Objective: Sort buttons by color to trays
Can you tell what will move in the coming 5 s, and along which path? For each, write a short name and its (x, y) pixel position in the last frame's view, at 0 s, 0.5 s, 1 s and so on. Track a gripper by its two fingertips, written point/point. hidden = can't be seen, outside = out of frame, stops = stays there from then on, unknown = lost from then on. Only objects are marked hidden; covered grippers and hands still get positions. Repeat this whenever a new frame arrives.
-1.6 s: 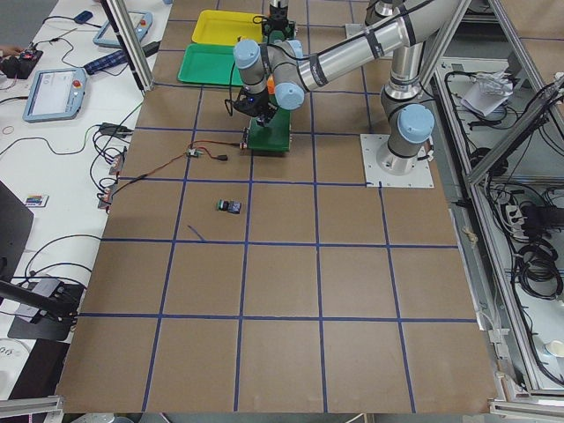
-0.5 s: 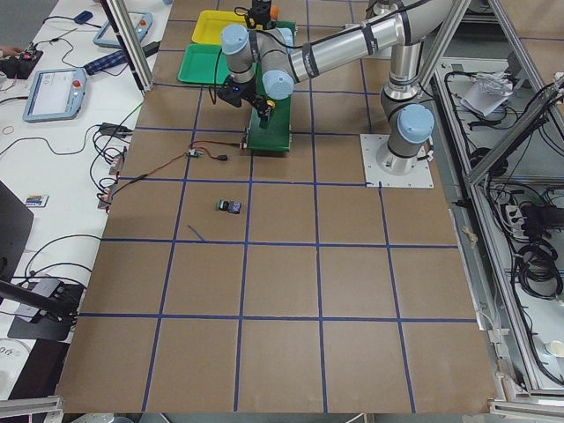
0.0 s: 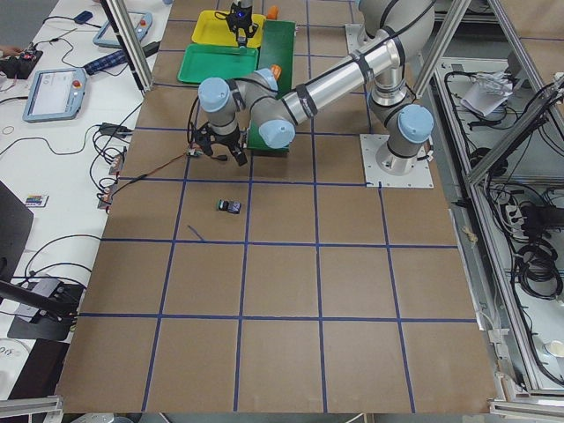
green-capped push button: (229, 206) (229, 206) (229, 205) (230, 197) (230, 189) (238, 171) (250, 149) (260, 130) (265, 125) (268, 121) (268, 118)
robot's left gripper: (242, 164)/(229, 145) (232, 208)/(230, 186) (229, 218)/(236, 197) (231, 215)/(237, 200) (231, 206)/(235, 197) (241, 164)/(248, 157) (254, 144)/(262, 140) (256, 132)/(265, 130) (263, 125)/(272, 124) (265, 124)/(274, 123) (250, 109)/(271, 108)
robot's right gripper: (246, 43)/(238, 41) (250, 43)/(236, 40) (270, 37)/(252, 35) (283, 39)/(267, 38) stops

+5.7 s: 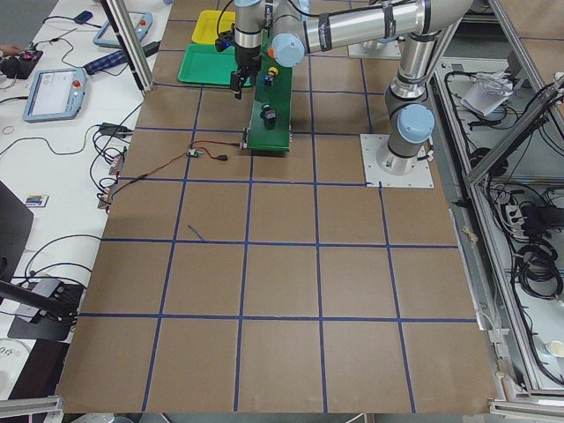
green-capped push button: (268, 115) (268, 112) (269, 109) (270, 106) (270, 102) (271, 99) (271, 95) (271, 92) (271, 90) (271, 87) (271, 84)
yellow-capped push button: (271, 76) (271, 73) (271, 70) (271, 68) (271, 65) (271, 63) (271, 60) (271, 58) (271, 56) hidden hidden

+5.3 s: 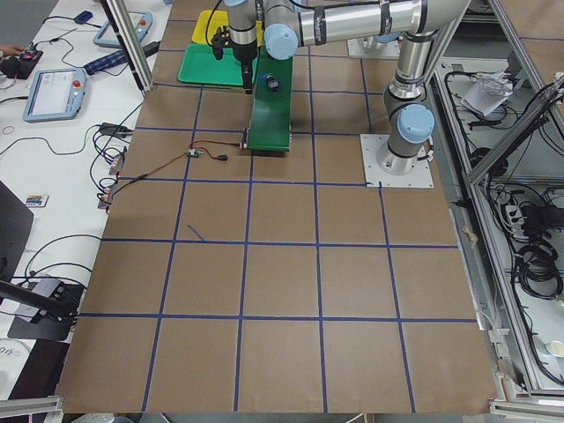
green-capped push button: (271, 83) (271, 80) (272, 78) (272, 75) (273, 73) (273, 71) (273, 69) (274, 67) (274, 64) hidden hidden
robot's right gripper: (287, 41)/(268, 39) (286, 42)/(268, 40) (286, 43)/(268, 41) (281, 45)/(273, 45) (274, 41)/(266, 40) (247, 30)/(239, 29) (240, 28)/(232, 27) (252, 28)/(233, 27) (266, 35)/(247, 36) (268, 37)/(249, 38) (268, 38)/(250, 40)

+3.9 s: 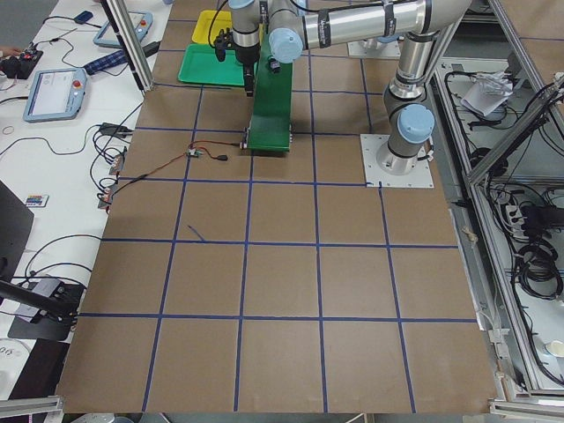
robot's right gripper: (265, 34)/(246, 35) (268, 37)/(249, 38) (268, 38)/(249, 40) (271, 39)/(252, 40) (277, 36)/(258, 35) (282, 39)/(264, 37) (283, 40)/(264, 38) (282, 41)/(264, 38) (281, 42)/(263, 40) (278, 45)/(267, 44) (272, 44)/(265, 44)

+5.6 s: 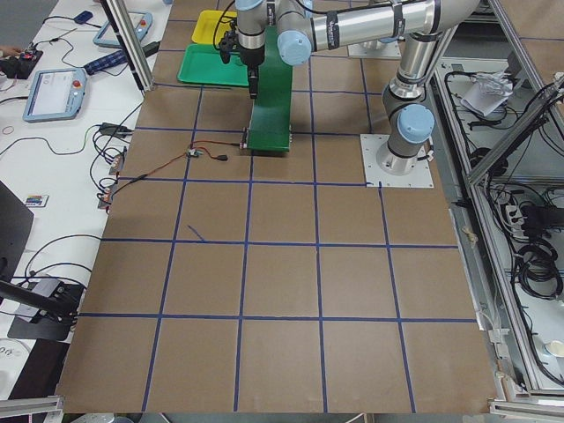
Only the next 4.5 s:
robot's left gripper: (254, 99)/(254, 80) (251, 101)/(250, 83) (250, 103)/(250, 87) (248, 106)/(248, 90) (248, 107)/(248, 91) (247, 106)/(247, 90) stops
robot's right gripper: (248, 45)/(242, 44) (253, 42)/(235, 39) (261, 32)/(240, 28) (266, 22)/(246, 15) (271, 18)/(254, 11) (272, 9)/outside outside outside outside outside

